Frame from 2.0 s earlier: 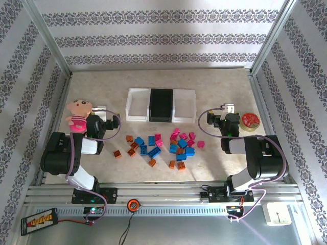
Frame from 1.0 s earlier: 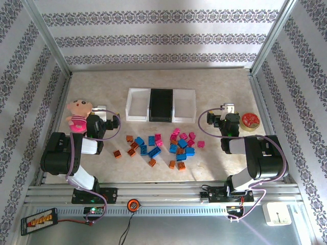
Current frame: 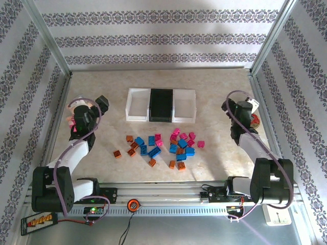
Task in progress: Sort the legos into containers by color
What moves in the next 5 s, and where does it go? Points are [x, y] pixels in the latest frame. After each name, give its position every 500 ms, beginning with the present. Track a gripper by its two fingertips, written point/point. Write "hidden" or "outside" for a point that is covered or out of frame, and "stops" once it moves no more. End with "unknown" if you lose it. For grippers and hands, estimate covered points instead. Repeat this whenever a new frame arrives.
pink lego brick: [201, 144] [201, 144] hidden hidden hidden hidden [182, 109] [182, 110] stops
robot's left gripper: [88, 106]/[102, 97] [104, 111]/[110, 102] [109, 116]/[114, 107] [109, 117]/[114, 108] [111, 119]/[116, 110] [114, 120]/[117, 111] [109, 116]/[112, 109] [111, 119]/[117, 112] [113, 154]/[126, 150] [111, 154]/[122, 150] [114, 153]/[119, 151]
robot's right gripper: [229, 102]/[243, 113] [206, 121]/[220, 129] [197, 143]/[209, 146] [197, 144]/[206, 145] [199, 143]/[204, 143] [187, 111]/[192, 112] [179, 103]/[189, 104] [180, 110]/[192, 111] [183, 124]/[194, 125] stops

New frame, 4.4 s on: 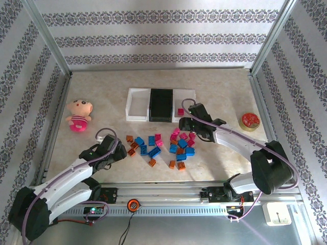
pink lego brick: [192, 136] [192, 136] [192, 136] [192, 136] hidden hidden hidden hidden hidden hidden [180, 102]
robot's left gripper: [110, 156]/[122, 151] [113, 153]/[118, 151] [130, 125]/[134, 124] [157, 101]/[161, 101] [155, 97]/[166, 95] [133, 120]/[149, 117] [121, 126]/[137, 123] [116, 134]/[131, 131] [111, 136]/[127, 131] [113, 138]/[128, 133] [121, 140]/[133, 136]
robot's right gripper: [182, 124]/[194, 125] [184, 125]/[196, 126] [187, 126]/[199, 128] [191, 131]/[203, 133] [192, 133]/[204, 135] [190, 136]/[200, 137] [193, 134]/[196, 135] [187, 108]/[190, 109] [180, 103]/[186, 104] [180, 102]/[190, 104] [183, 117]/[194, 119]

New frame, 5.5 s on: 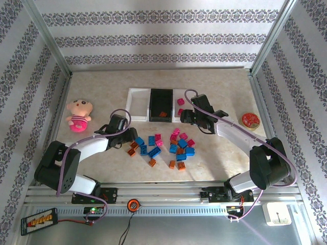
orange lego brick: [131, 152] [131, 152] [131, 152] [131, 152] [131, 152] [131, 152] hidden hidden hidden hidden [160, 105]
robot's left gripper: [126, 137]/[135, 134] [128, 135]/[133, 134] [152, 102]/[157, 102] [158, 97]/[167, 96] [136, 127]/[148, 125] [126, 148]/[137, 147] [127, 153]/[135, 152] [129, 147]/[135, 147] [153, 110]/[159, 110] [161, 99]/[168, 100] [157, 101]/[169, 101]
robot's right gripper: [184, 117]/[194, 118] [185, 117]/[195, 118] [188, 124]/[199, 126] [191, 128]/[202, 130] [190, 128]/[201, 130] [189, 129]/[200, 132] [189, 129]/[200, 131] [189, 129]/[200, 131] [190, 130]/[201, 132] stops

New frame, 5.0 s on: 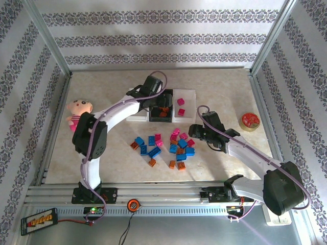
orange lego brick: [152, 162] hidden hidden hidden hidden hidden hidden hidden hidden [166, 100] [166, 100]
robot's left gripper: [157, 101]/[169, 101] [148, 129]/[160, 131] [148, 158]/[156, 162] [148, 162]/[155, 166] [151, 161]/[156, 163] [158, 125]/[162, 126] [162, 104]/[165, 104] [159, 101]/[169, 101] [147, 111]/[162, 110] [133, 133]/[148, 132] [127, 135]/[142, 135]
robot's right gripper: [192, 130]/[203, 133] [191, 132]/[202, 134] [191, 134]/[202, 136] [191, 134]/[202, 137] [191, 134]/[202, 137] [191, 134]/[202, 137] [193, 136]/[204, 139] [193, 137]/[204, 139] [185, 144]/[196, 145] [180, 155]/[192, 154] [167, 148]/[177, 146]

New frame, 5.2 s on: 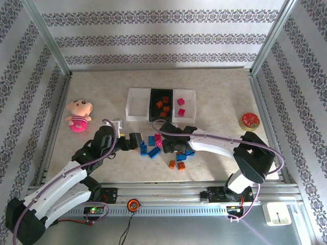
blue lego brick: [173, 149] [173, 149] [173, 148] [172, 148] hidden hidden [139, 109] [143, 107] stops
robot's left gripper: [125, 136]/[140, 136] [123, 136]/[139, 136] [123, 138]/[138, 138] [122, 138]/[138, 138] [117, 138]/[133, 138] [115, 142]/[131, 140] [116, 144]/[133, 142] [129, 142]/[140, 142] [137, 137]/[146, 138] [139, 135]/[151, 136] [140, 140]/[149, 141]
robot's right gripper: [167, 147]/[176, 145] [168, 145]/[178, 143] [168, 146]/[177, 144] [169, 145]/[174, 143] [154, 127]/[159, 126] [133, 104]/[137, 103] [133, 103]/[142, 101] [152, 113]/[161, 112] [169, 125]/[179, 125] [171, 126]/[181, 125] [173, 125]/[183, 125]

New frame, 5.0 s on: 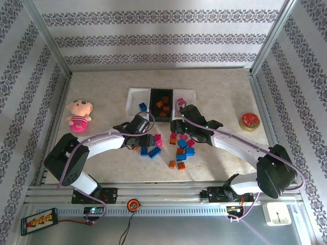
robot's left gripper: [140, 140]/[149, 141] [140, 140]/[148, 142] [142, 137]/[147, 138] [140, 98]/[145, 98] [135, 100]/[145, 99] [128, 137]/[139, 136] [130, 148]/[139, 148] [129, 146]/[139, 146] [129, 152]/[136, 152] [139, 138]/[144, 138] [161, 104]/[166, 105]
robot's right gripper: [173, 125]/[183, 125] [176, 125]/[185, 125] [178, 125]/[187, 126] [180, 127]/[190, 127] [182, 129]/[193, 130] [181, 129]/[192, 130] [181, 129]/[191, 130] [182, 128]/[193, 129] [183, 128]/[193, 129] [183, 129]/[193, 130] [185, 133]/[196, 134]

